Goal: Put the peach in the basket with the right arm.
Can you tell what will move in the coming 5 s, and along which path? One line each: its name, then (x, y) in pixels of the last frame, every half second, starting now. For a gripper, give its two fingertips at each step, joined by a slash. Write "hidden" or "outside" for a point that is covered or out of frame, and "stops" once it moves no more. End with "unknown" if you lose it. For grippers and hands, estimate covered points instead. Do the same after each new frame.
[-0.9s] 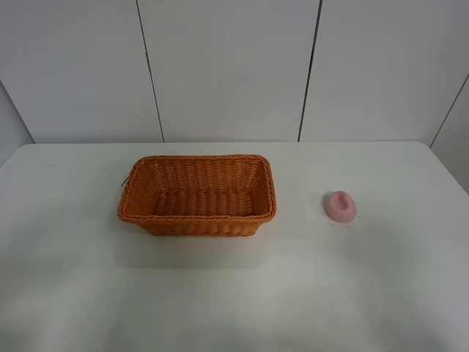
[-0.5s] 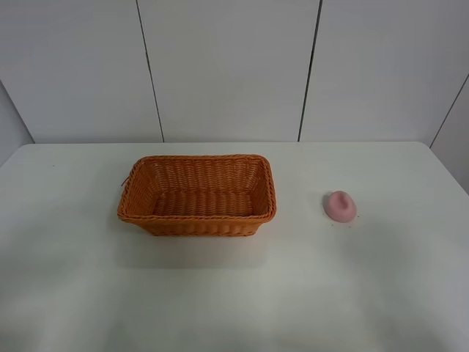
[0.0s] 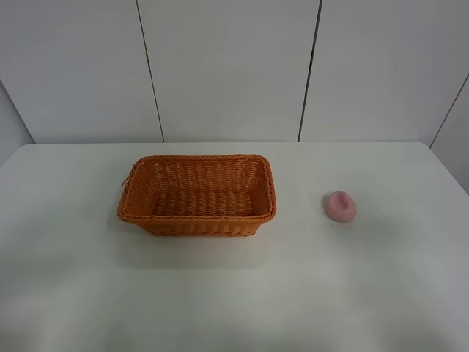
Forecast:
pink peach: (341, 206) (341, 206) (341, 206) (341, 206) (341, 206) (343, 197) (340, 171) (316, 140) (262, 129) (205, 162) (201, 190)
black robot gripper: outside (391, 177)/(453, 172) (345, 183)/(392, 184) (337, 188)/(381, 187) (325, 198)/(367, 194) (333, 195)/(351, 192) (333, 172)/(336, 171) (309, 142)/(312, 140) (255, 129)/(258, 128) (199, 163)/(201, 162) (193, 188)/(201, 185)

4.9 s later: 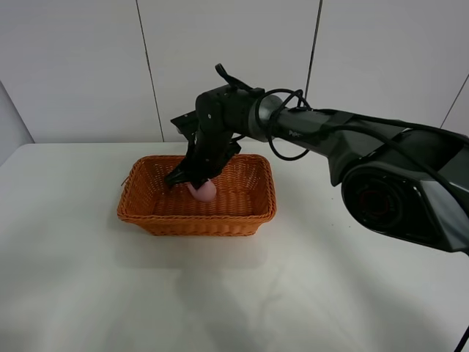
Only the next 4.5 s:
pink peach: (202, 188) (198, 198) stops
black robot gripper: (195, 189)/(198, 188) (181, 183)/(215, 166) (194, 154)/(235, 137) (245, 124)/(288, 115) (325, 111)/(367, 110) (346, 122)/(392, 121) (384, 174)/(432, 172) (428, 236)/(468, 235) outside outside

